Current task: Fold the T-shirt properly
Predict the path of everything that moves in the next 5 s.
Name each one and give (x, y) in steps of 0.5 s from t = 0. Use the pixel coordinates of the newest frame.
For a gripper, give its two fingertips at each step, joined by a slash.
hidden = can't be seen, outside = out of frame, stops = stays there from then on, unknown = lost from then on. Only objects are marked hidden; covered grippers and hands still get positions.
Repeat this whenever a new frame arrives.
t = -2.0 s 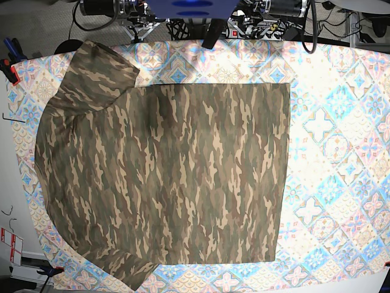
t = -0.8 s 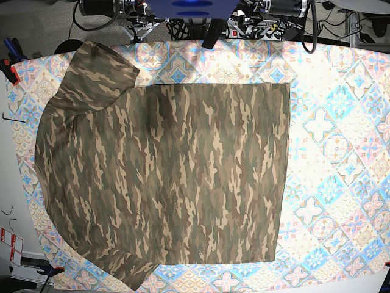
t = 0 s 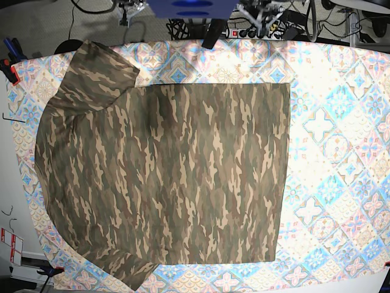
robot's left gripper: (248, 17)/(248, 17) (253, 9)/(253, 9) (254, 20)/(254, 20) (256, 35)/(256, 35) (260, 53)/(259, 53) (268, 79)/(268, 79) (285, 91)/(285, 91) (294, 91)/(294, 91) (298, 90)/(294, 90) stops
robot's right gripper: (132, 2)/(132, 2) outside outside outside (97, 15)/(97, 15) (84, 55)/(83, 55) (72, 82)/(72, 82) (74, 80)/(61, 76) (74, 71)/(59, 68) (79, 69)/(64, 66) (81, 61)/(66, 57)

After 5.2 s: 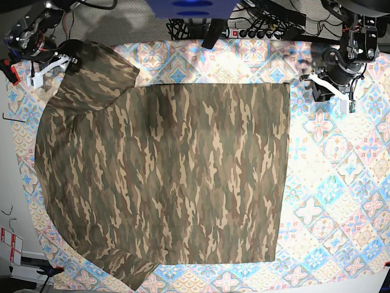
robot's left gripper: (298, 90)/(294, 90) (299, 91)/(295, 91) (307, 106)/(303, 106) (306, 98)/(301, 97) (287, 96)/(284, 95) (247, 98)/(244, 96) (239, 91)/(237, 90) (253, 82)/(252, 81) (265, 81)/(264, 80) (275, 88)/(275, 88) (281, 108)/(280, 107)
robot's right gripper: (81, 57)/(68, 53) (85, 56)/(71, 54) (92, 67)/(78, 65) (93, 67)/(78, 65) (92, 66)/(78, 65) (94, 65)/(79, 65) (86, 65)/(86, 65) (84, 59)/(84, 59) (76, 59)/(75, 59) (67, 75)/(66, 75) (58, 97)/(57, 97)

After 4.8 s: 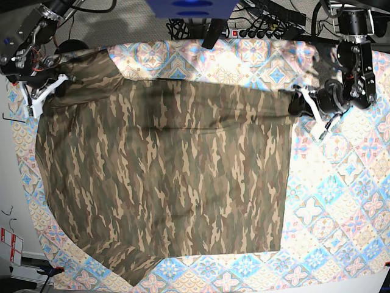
camouflage T-shirt: (159, 167) (158, 184) (160, 192) (164, 196) (169, 198) (171, 201) (170, 203) stops
robot's left gripper: (278, 101)/(278, 101) (283, 124)/(283, 124) (283, 144)/(283, 144) (277, 160)/(276, 159) (277, 162)/(276, 162) (283, 178)/(283, 178) (289, 171)/(274, 171) (293, 174)/(271, 174) (295, 170)/(273, 170) (285, 171)/(266, 169) (286, 171)/(267, 168)
robot's right gripper: (64, 86)/(64, 86) (47, 111)/(46, 111) (48, 142)/(47, 142) (57, 171)/(56, 171) (79, 192)/(79, 192) (96, 202)/(95, 202) (104, 209)/(88, 211) (82, 195)/(65, 197) (70, 183)/(53, 183) (61, 168)/(44, 166) (56, 176)/(39, 169)

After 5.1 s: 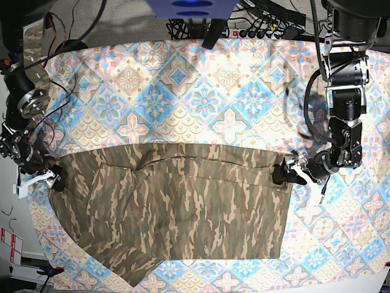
camouflage T-shirt: (169, 203) (169, 203) (169, 203) (169, 203) (169, 203) (169, 203) (169, 203) (168, 203) (165, 202) (160, 193) (165, 174)
robot's left gripper: (288, 170)/(269, 168) (290, 166)/(271, 164) (290, 163)/(271, 161) (293, 164)/(274, 161) (286, 167)/(267, 164) (285, 162)/(267, 164) (297, 165)/(279, 165) (273, 169)/(254, 167) (255, 158)/(254, 158) (253, 145)/(252, 145) (256, 129)/(255, 129)
robot's right gripper: (60, 178)/(44, 171) (58, 169)/(43, 158) (53, 164)/(41, 151) (54, 161)/(41, 148) (75, 166)/(61, 155) (77, 162)/(65, 154) (77, 162)/(66, 154) (77, 162)/(66, 154) (81, 154)/(80, 153) (62, 136)/(61, 136) (59, 113)/(58, 113)

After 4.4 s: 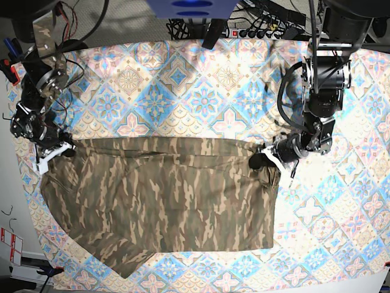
camouflage T-shirt: (158, 197) (164, 178) (170, 159) (168, 144) (168, 129) (167, 123) (160, 120) (163, 120) stops
robot's left gripper: (253, 149)/(252, 149) (255, 132)/(254, 132) (261, 99)/(259, 99) (268, 87)/(266, 86) (274, 69)/(273, 68) (287, 71)/(277, 65) (292, 75)/(278, 67) (304, 77)/(288, 69) (326, 102)/(307, 97) (301, 138)/(282, 130) (300, 133)/(282, 126)
robot's right gripper: (68, 142)/(67, 142) (58, 115)/(57, 115) (60, 110)/(59, 110) (64, 91)/(63, 91) (59, 69)/(58, 69) (61, 66)/(50, 66) (39, 77)/(23, 78) (35, 88)/(18, 90) (39, 98)/(22, 100) (52, 152)/(36, 157) (78, 170)/(63, 174)

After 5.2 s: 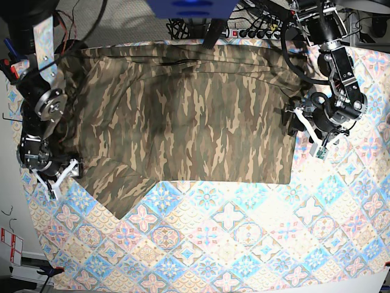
robot's left gripper: (300, 133)/(282, 126) (300, 137)/(282, 130) (307, 164)/(290, 159) (306, 156)/(289, 150) (321, 155)/(304, 150) (306, 165)/(290, 162) (288, 167)/(274, 165) (254, 162)/(248, 160) (245, 159)/(244, 158) (256, 159)/(255, 158) (271, 154)/(269, 153)
robot's right gripper: (75, 166)/(57, 169) (82, 154)/(64, 157) (97, 157)/(80, 161) (57, 157)/(40, 157) (75, 152)/(58, 150) (84, 152)/(67, 152) (84, 152)/(68, 152) (78, 149)/(73, 149) (71, 150)/(70, 150) (67, 152)/(66, 152) (63, 152)/(62, 153)

